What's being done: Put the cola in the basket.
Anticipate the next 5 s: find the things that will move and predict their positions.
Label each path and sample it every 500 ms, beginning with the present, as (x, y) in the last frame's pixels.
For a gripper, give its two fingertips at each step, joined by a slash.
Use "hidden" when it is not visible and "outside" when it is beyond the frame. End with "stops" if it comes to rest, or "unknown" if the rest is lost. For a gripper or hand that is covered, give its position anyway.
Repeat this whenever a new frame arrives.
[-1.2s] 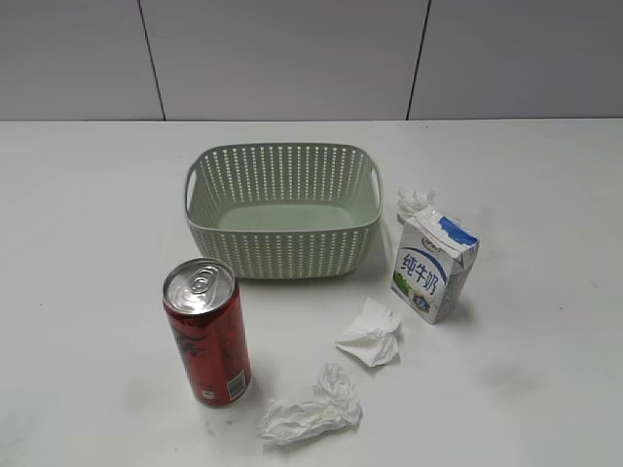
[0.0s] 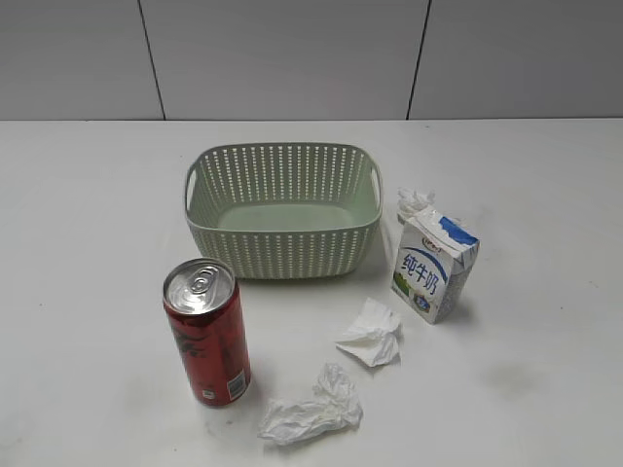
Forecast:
red cola can: (209, 333) (209, 333) (209, 333) (209, 333) (209, 333) (209, 333) (209, 328) (219, 330) (170, 191) (218, 132) (292, 126)
robot's right gripper: outside outside (530, 160)/(582, 145) (299, 216)/(336, 164) (207, 315)/(236, 249) (204, 333)/(226, 269) (204, 351)/(218, 289) (206, 349)/(217, 296) (140, 220)/(157, 167) (272, 105)/(289, 64) (282, 141)/(302, 110)

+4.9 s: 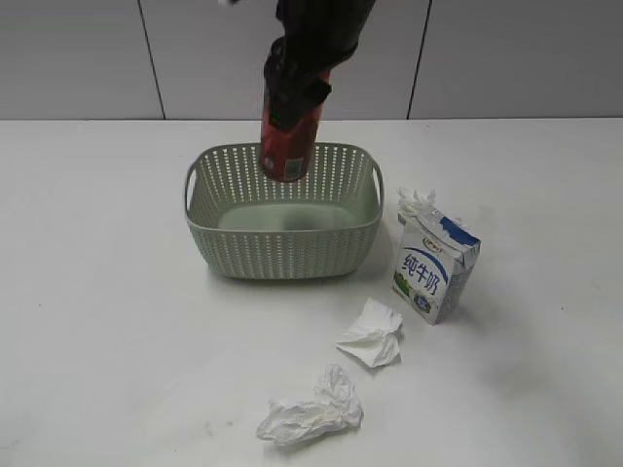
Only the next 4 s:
red cola can: (292, 120) (294, 160) (295, 185) stops
robot's right gripper: (283, 121)/(304, 89) (284, 193)/(303, 165) (279, 196)/(307, 169) (269, 103)/(315, 86) (455, 37)/(510, 28) outside outside outside outside

